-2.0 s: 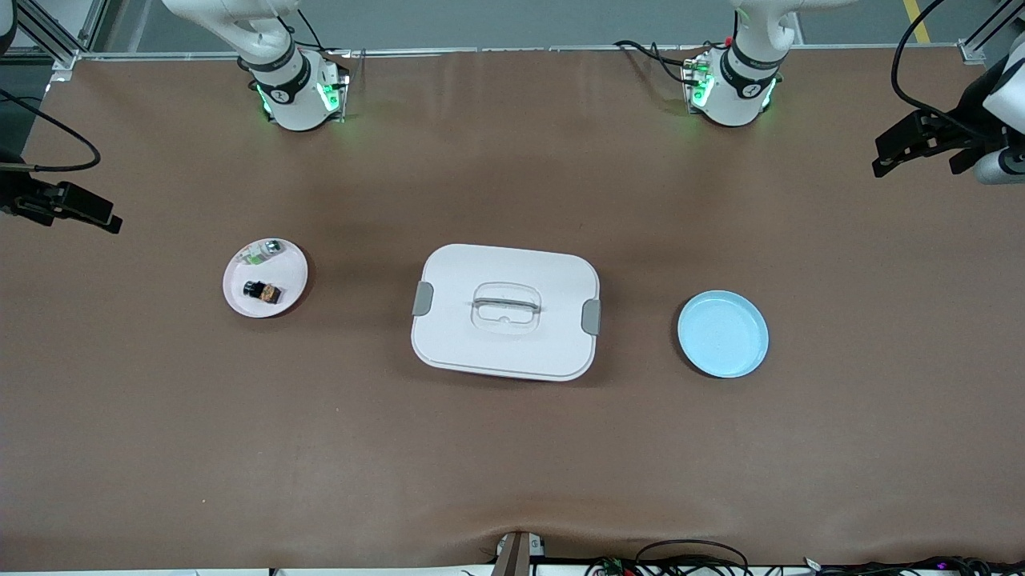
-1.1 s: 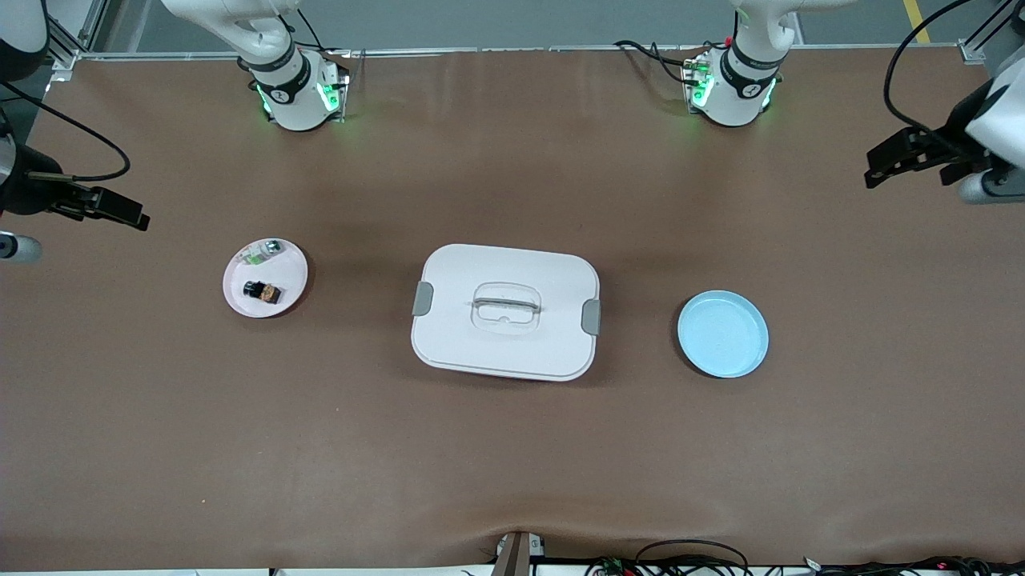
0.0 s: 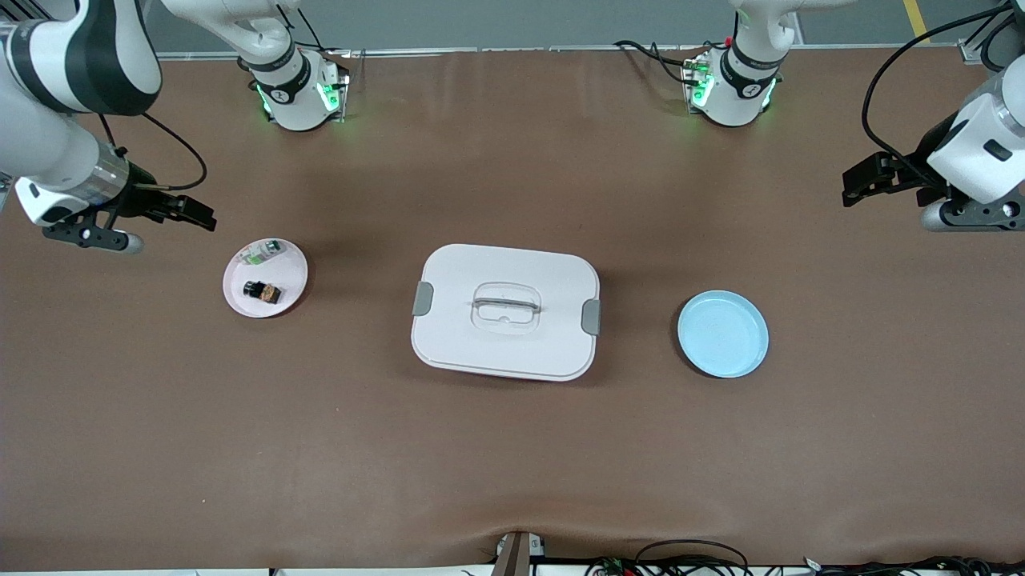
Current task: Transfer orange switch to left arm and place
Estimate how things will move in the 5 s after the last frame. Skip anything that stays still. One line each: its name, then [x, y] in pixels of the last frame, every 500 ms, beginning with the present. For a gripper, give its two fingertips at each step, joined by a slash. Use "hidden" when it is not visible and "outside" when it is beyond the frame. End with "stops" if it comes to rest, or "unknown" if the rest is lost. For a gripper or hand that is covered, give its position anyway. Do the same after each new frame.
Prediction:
robot's left gripper: [847, 201]/[915, 201] [844, 207]/[911, 207] [839, 210]/[905, 210] [828, 219]/[893, 220] [826, 222]/[892, 224] [826, 222]/[892, 224] [810, 219]/[876, 223] [810, 233]/[874, 236] [811, 235]/[875, 238] [788, 230]/[850, 237] [763, 228]/[821, 237]
robot's right gripper: [164, 218]/[211, 225] [180, 225]/[226, 233] [201, 251]/[244, 259] [219, 268]/[260, 275] [220, 284]/[261, 292] [226, 289]/[265, 297] [230, 287]/[269, 295] [234, 286]/[273, 294] [238, 286]/[276, 294] stops

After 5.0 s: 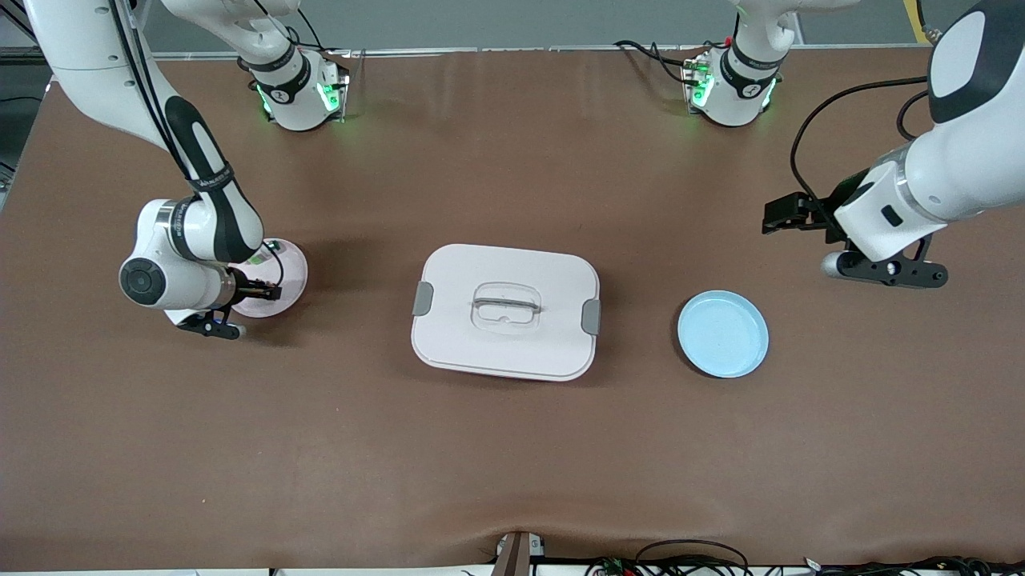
orange and black switch: [263, 291] [257, 273] [312, 252] [366, 232] [421, 213] [476, 221] [512, 225] [523, 228] stops
robot's left gripper: [766, 228]/[824, 236] [743, 227]/[800, 235] [721, 218]/[776, 228] [682, 189]/[734, 209] [623, 163]/[676, 193] [558, 157]/[607, 187] [526, 173]/[569, 197] [530, 186]/[567, 204] [532, 220]/[564, 231] [507, 219]/[536, 229] [510, 226]/[525, 231]
robot's right gripper: [245, 284]/[274, 290] [237, 266]/[268, 272] [276, 227]/[307, 241] [314, 212]/[341, 234] [417, 191]/[440, 220] [475, 202]/[490, 236] [515, 202]/[527, 238] [524, 205]/[535, 241] stops

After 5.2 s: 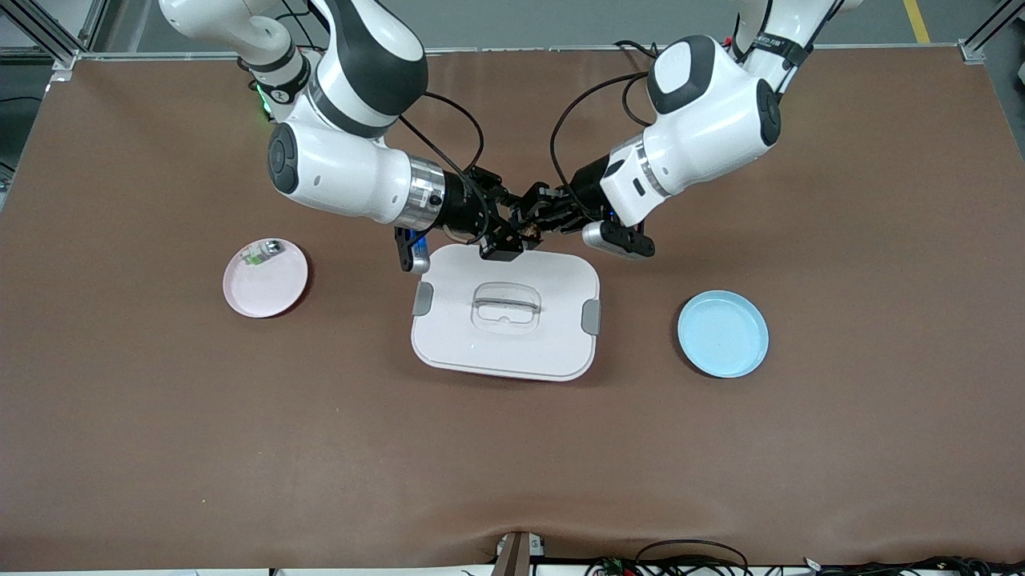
orange and black switch: [524, 229] [539, 242] [548, 250] hidden hidden hidden hidden hidden hidden [727, 333] [727, 333]
robot's left gripper: [510, 226]/[525, 231] [519, 233]/[534, 239] [579, 270]/[595, 275] [650, 289]/[667, 294] [698, 300]/[715, 309] [733, 312]/[746, 324] [729, 320]/[738, 333] [721, 327]/[730, 341] [724, 324]/[751, 356] [767, 336]/[814, 368] [793, 343]/[852, 362]
robot's right gripper: [524, 205]/[536, 241] [520, 199]/[535, 247] [516, 198]/[531, 247] [451, 165]/[477, 210] [351, 166]/[392, 190] [263, 186]/[311, 193] [159, 202]/[209, 202] [80, 205]/[139, 204] [39, 232]/[103, 233] [54, 221]/[116, 226] [60, 203]/[120, 208]

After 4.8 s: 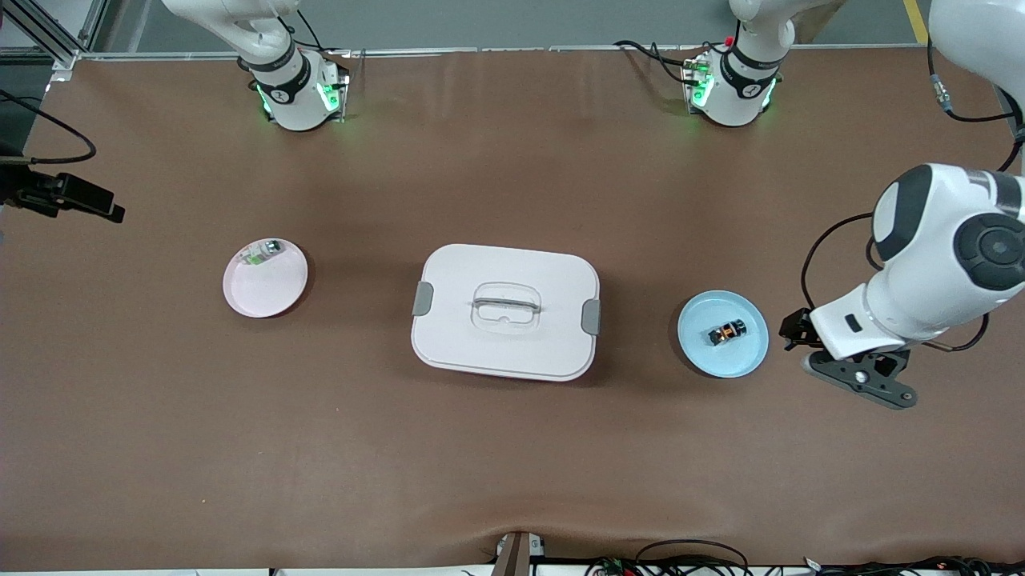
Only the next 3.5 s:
robot's left gripper: [790, 346]/[847, 370] [808, 324]/[871, 337] [844, 284]/[915, 293] [873, 217]/[943, 222] [890, 171]/[961, 171] [878, 153]/[947, 155] [863, 150]/[932, 153] [869, 159]/[938, 162]
robot's right gripper: [60, 211]/[120, 216] [49, 199]/[110, 203] [37, 200]/[101, 205] stops

